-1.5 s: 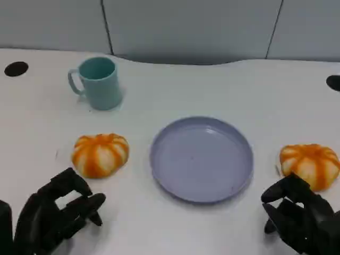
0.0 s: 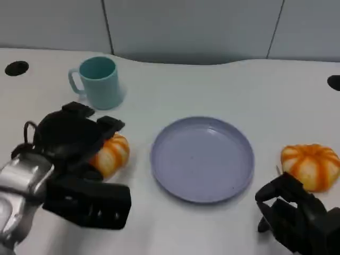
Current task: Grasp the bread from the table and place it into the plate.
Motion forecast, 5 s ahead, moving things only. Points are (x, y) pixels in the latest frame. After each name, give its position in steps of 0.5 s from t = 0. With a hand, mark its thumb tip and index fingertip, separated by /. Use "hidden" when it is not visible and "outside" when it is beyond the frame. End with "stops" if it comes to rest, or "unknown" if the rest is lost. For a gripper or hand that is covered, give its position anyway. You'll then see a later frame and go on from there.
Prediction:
orange-striped ring bread: (100, 156) (103, 156) (106, 157) (117, 155) (156, 140) (195, 126) (202, 125) (203, 125) (203, 148) (199, 150) (198, 150)
left black robot hand: (101, 176)/(122, 125) (105, 173)/(120, 131) (109, 170)/(119, 138) (120, 166)/(125, 140) (155, 158)/(162, 126) (190, 151)/(199, 112) (196, 150)/(206, 112) (197, 150)/(208, 112) (196, 161)/(217, 125) (192, 162)/(221, 119) (182, 158)/(208, 104)
right black robot hand: (258, 203)/(257, 198) (259, 205)/(257, 199) (259, 207)/(257, 201) (259, 208)/(257, 202) (258, 205)/(256, 200) (256, 203)/(255, 199) (256, 203)/(255, 199) (256, 203)/(255, 199) (253, 206)/(251, 201) stops

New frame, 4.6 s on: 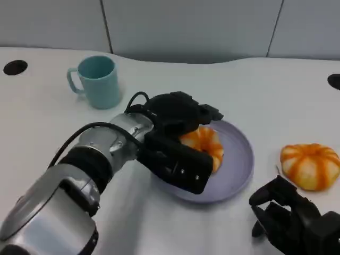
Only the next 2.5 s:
left black robot hand: (191, 162)/(221, 117) (179, 157)/(205, 101) (176, 153)/(192, 98) (148, 164)/(156, 127) (113, 179)/(114, 164) (92, 188)/(89, 185)

